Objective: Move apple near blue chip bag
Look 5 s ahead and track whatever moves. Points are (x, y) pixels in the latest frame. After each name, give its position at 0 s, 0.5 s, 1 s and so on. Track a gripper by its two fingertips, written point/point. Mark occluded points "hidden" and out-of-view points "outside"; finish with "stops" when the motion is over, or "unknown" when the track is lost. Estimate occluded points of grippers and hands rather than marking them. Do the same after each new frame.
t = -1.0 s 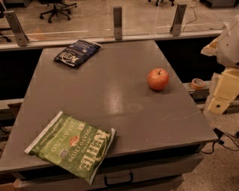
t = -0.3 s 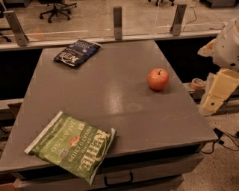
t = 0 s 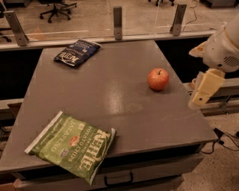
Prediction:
red apple: (158, 79) (158, 79) (158, 79) (158, 78) (159, 72) (162, 65) (157, 61) (143, 58) (119, 52) (111, 48) (103, 48)
robot gripper: (192, 106)/(190, 53) (176, 98)/(178, 55) (164, 93)/(169, 60) (156, 88)/(163, 65) (156, 83)/(161, 68) (159, 75)/(164, 60) (153, 71)/(160, 56) (139, 68)/(146, 53) (116, 63)/(121, 48) (107, 58)/(112, 44) (99, 58)/(105, 45)

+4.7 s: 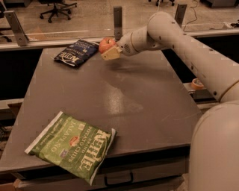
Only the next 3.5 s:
red apple: (108, 47) (101, 49) (95, 52) (91, 55) stops
robot gripper: (103, 57)/(109, 43) (96, 58)/(102, 46) (90, 60)/(96, 48) (84, 64)/(94, 45) (83, 64)/(94, 43) (88, 62)/(99, 41) (111, 50)/(123, 23) (130, 40)/(141, 8)

